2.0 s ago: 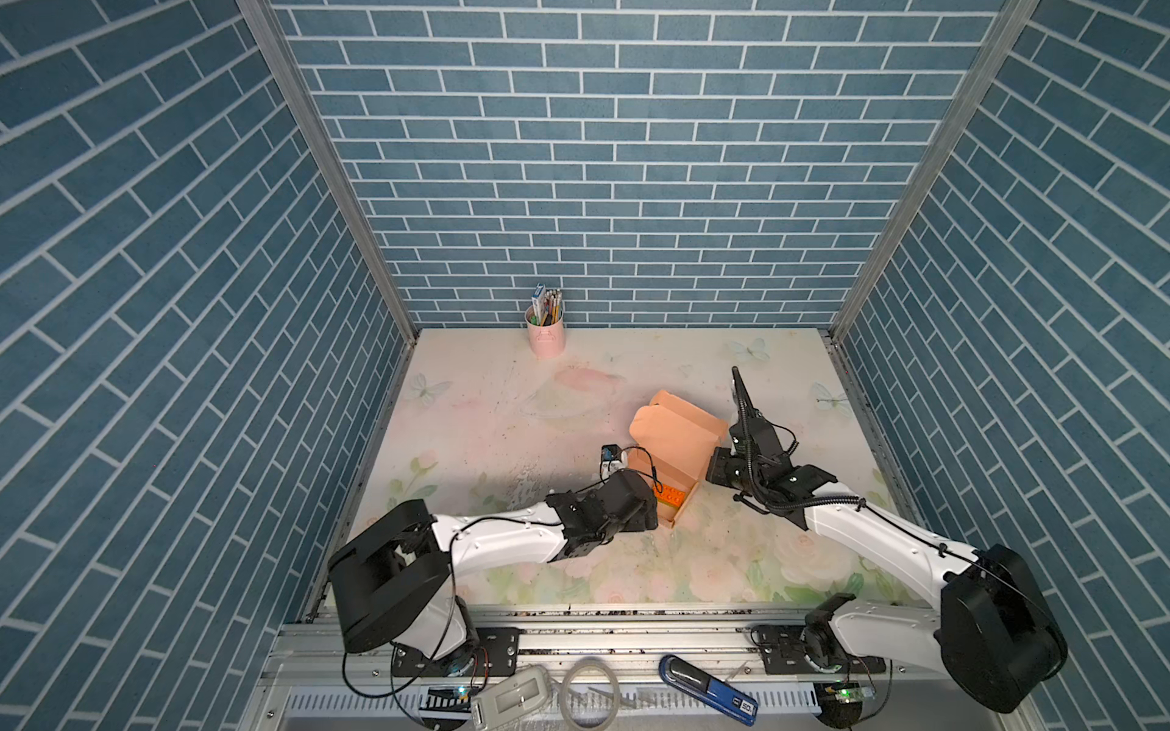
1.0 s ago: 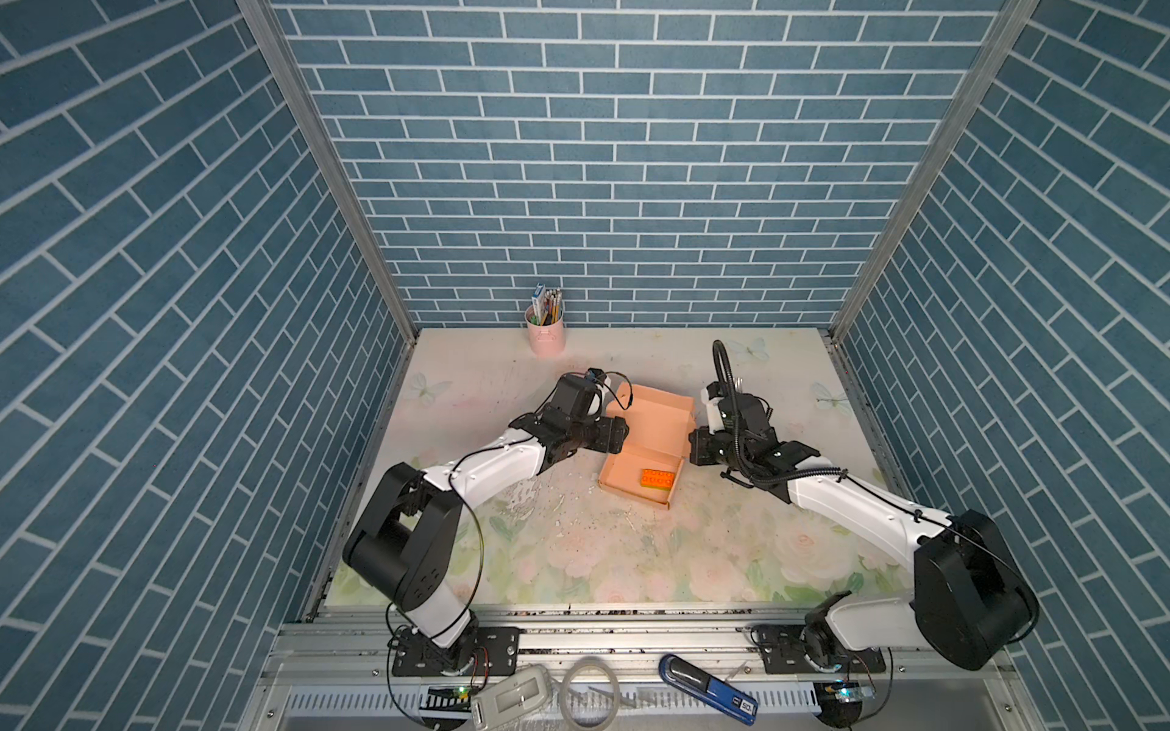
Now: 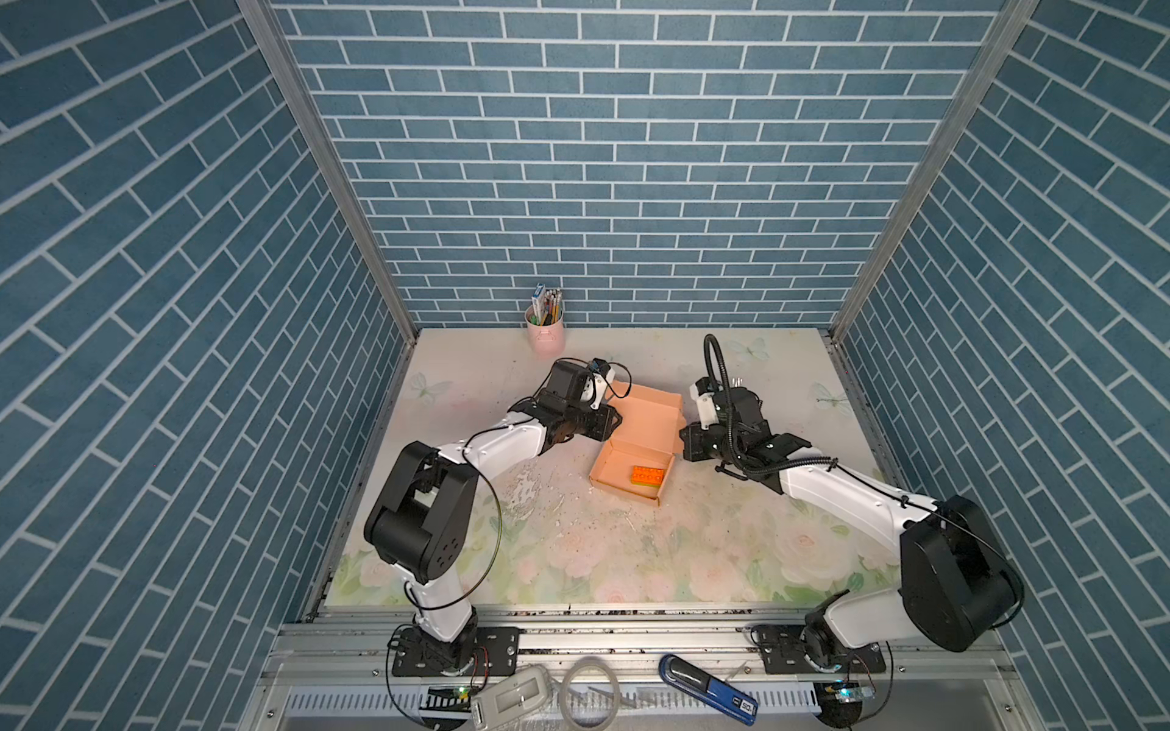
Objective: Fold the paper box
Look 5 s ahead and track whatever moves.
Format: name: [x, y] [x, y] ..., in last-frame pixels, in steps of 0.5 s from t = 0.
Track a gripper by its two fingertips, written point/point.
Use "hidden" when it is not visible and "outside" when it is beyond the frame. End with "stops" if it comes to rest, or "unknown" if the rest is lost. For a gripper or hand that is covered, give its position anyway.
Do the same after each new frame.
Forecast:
robot's left gripper: [607, 415]/[621, 419] [607, 409]/[609, 410] [591, 407]/[610, 412] [589, 402]/[610, 409] [601, 404]/[613, 408] [606, 403]/[611, 405] stops
robot's right gripper: [681, 433]/[681, 433] [680, 431]/[680, 431] [678, 431]/[678, 431] [677, 431]/[677, 431] [677, 431]/[677, 431] [675, 429]/[675, 429] [675, 429]/[675, 429] [675, 429]/[675, 429] [674, 428]/[677, 428] [670, 416]/[675, 416] [672, 410]/[673, 410]

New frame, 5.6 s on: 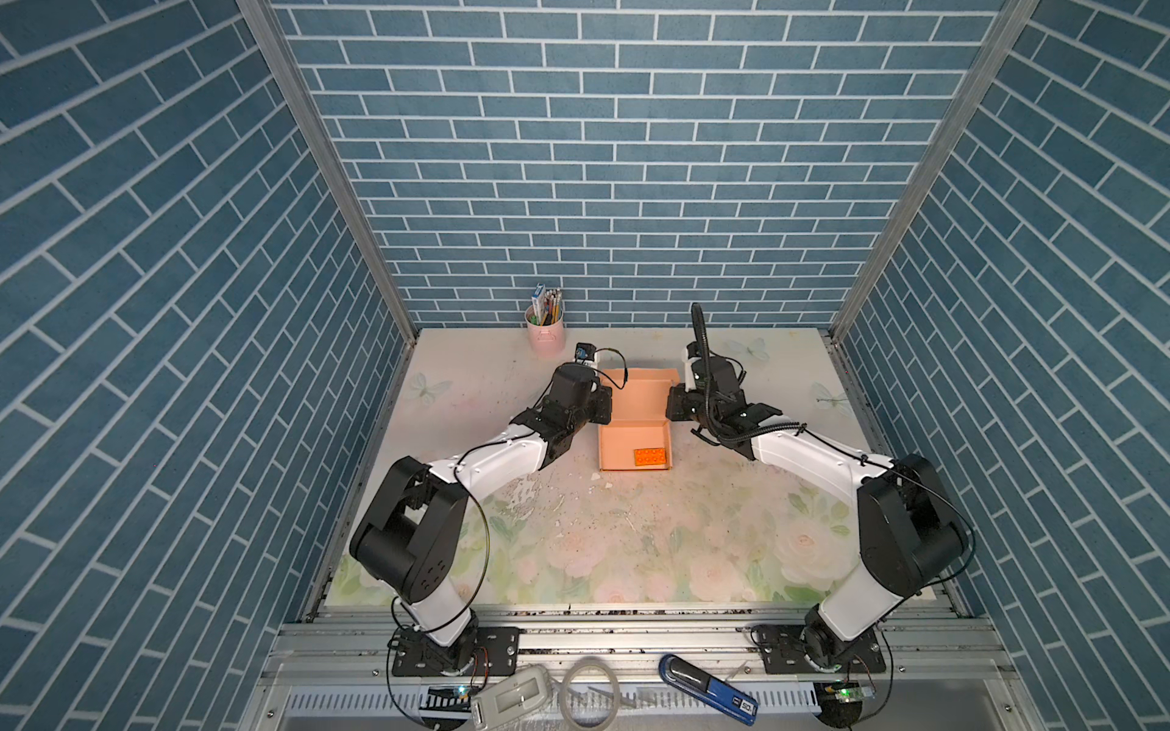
robot's left gripper: [601, 388]/[601, 388] [598, 386]/[599, 386] [600, 385]/[601, 385] [597, 395]/[603, 395] [586, 394]/[603, 396] [578, 403]/[592, 405] [596, 401]/[599, 402] [602, 403]/[603, 403] [602, 406]/[602, 406] [607, 410]/[607, 410] [609, 420]/[609, 420]

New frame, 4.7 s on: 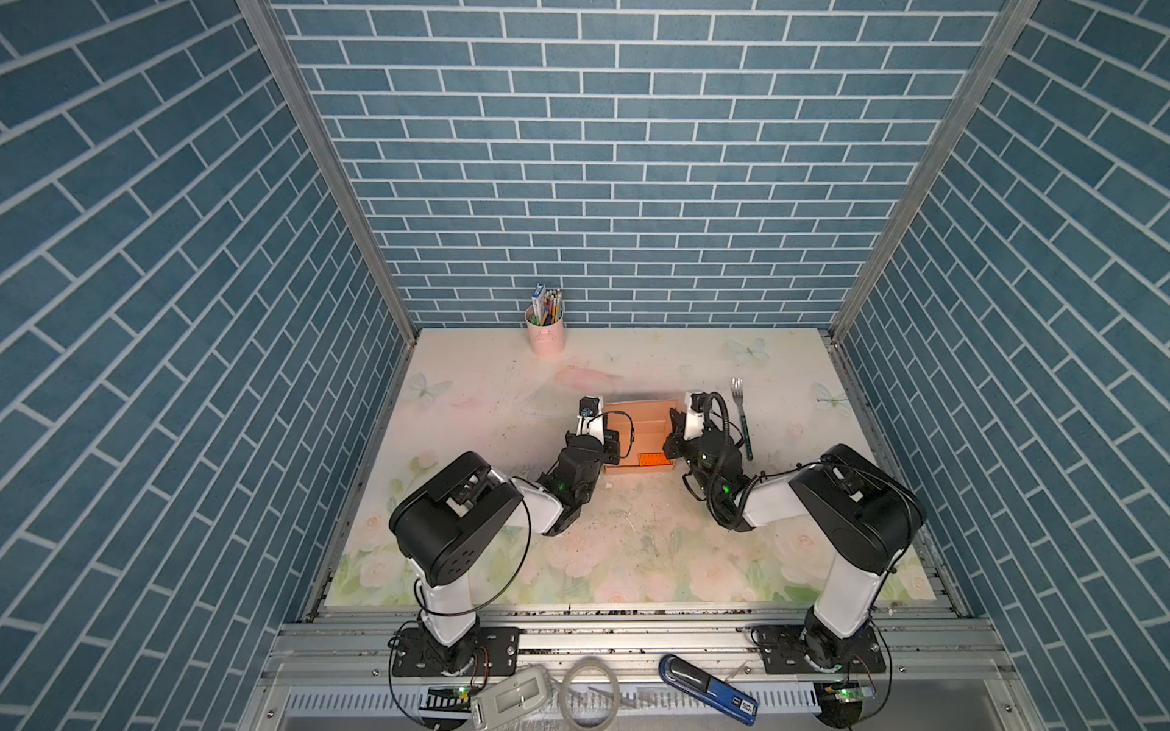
peach paper box: [640, 433] [642, 440] [639, 442] [636, 445] [633, 448] [628, 452] [623, 457] [619, 461] [610, 468] stops
small orange block: [654, 459] [654, 462] [652, 462] [650, 462] [647, 461] [643, 456] [638, 451] [632, 453] [621, 457] stops
robot's left gripper: [608, 416]/[608, 416] [607, 423]/[608, 423] [606, 427]/[607, 427] [605, 430]/[606, 430] [601, 433]/[603, 433] [595, 430]/[618, 436] [579, 450]/[605, 459] [544, 442]/[574, 447] [522, 429]/[555, 431] [526, 431]/[558, 433] [533, 428]/[566, 431]
robot's right gripper: [670, 411]/[670, 411] [671, 416]/[671, 416] [670, 421]/[670, 421] [668, 425]/[669, 425] [664, 429]/[665, 429] [659, 433]/[659, 433] [655, 435]/[656, 435] [653, 436]/[653, 435] [634, 435]/[634, 435] [629, 448]/[646, 439] [639, 462]/[658, 450]

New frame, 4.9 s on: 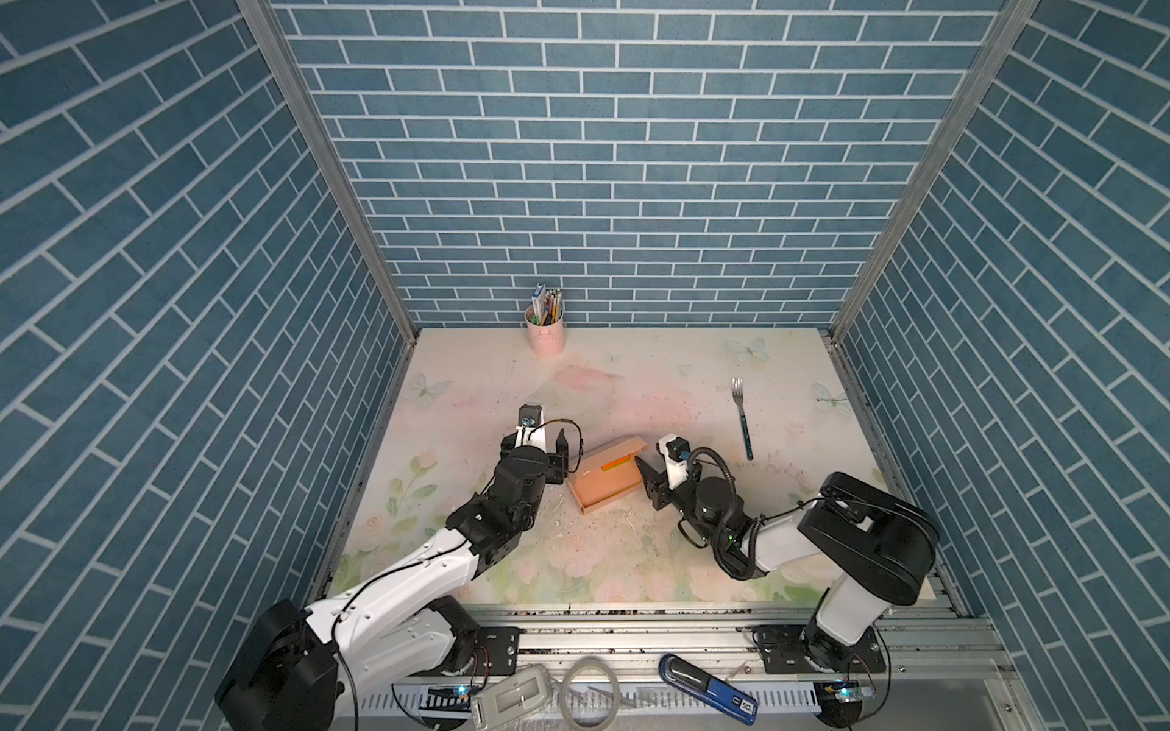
peach paper box: [609, 473] [609, 474] [611, 477] [612, 477] [610, 476] [609, 475] [613, 471] [621, 465] [632, 451] stops
robot's left gripper: [529, 429]/[563, 432] [563, 420]/[594, 428] [590, 438]/[616, 448] [598, 450]/[624, 461] [584, 445]/[614, 455] [509, 483]/[541, 480] [531, 488]/[560, 486] [552, 466]/[581, 464] [565, 444]/[594, 443] [555, 452]/[583, 449] [572, 462]/[597, 456]
robot's right gripper: [636, 459]/[655, 448] [656, 471]/[675, 462] [679, 494]/[699, 488] [692, 486]/[712, 483] [683, 473]/[703, 470] [663, 462]/[682, 460] [652, 465]/[669, 463] [652, 462]/[669, 461] [667, 449]/[686, 451] [687, 451]/[706, 453] [672, 463]/[689, 466]

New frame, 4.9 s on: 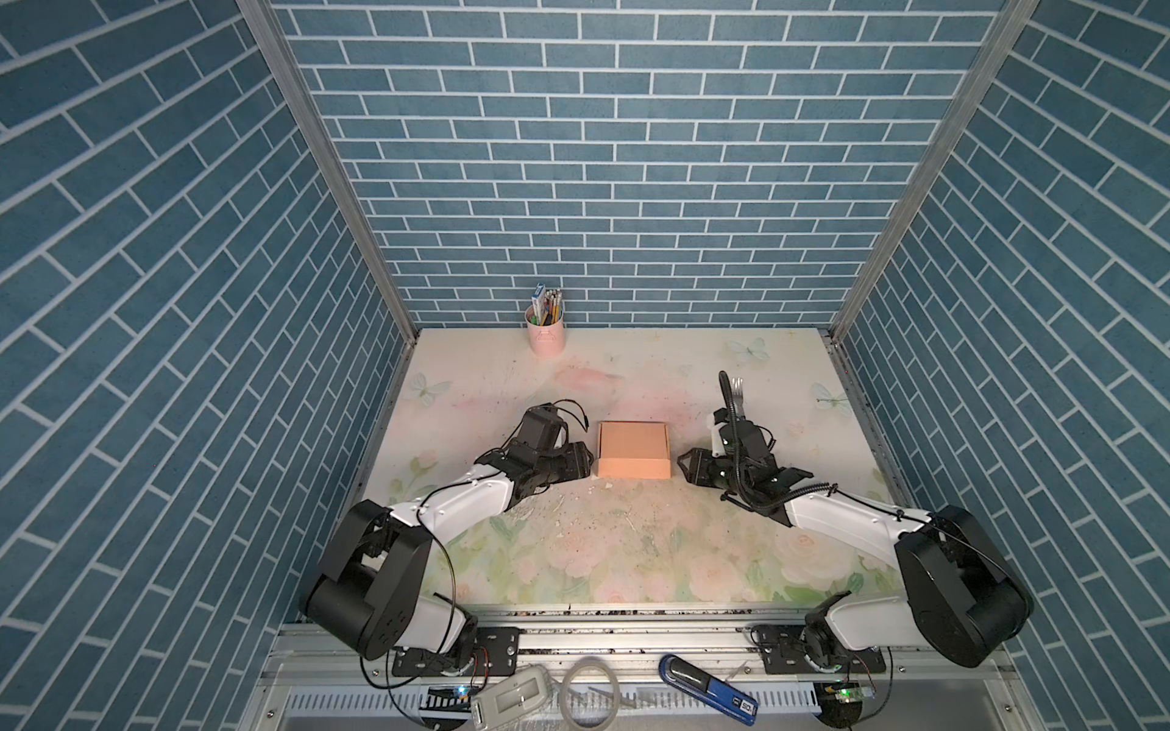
robot's left gripper: [567, 464]/[593, 458] [588, 466]/[613, 462] [601, 464]/[625, 461] [602, 467]/[627, 463] [603, 466]/[628, 462] [605, 463]/[631, 459] [598, 467]/[625, 463] [597, 471]/[624, 468] [605, 471]/[632, 469] stops
robot's right gripper: [678, 461]/[696, 463] [663, 467]/[680, 469] stops

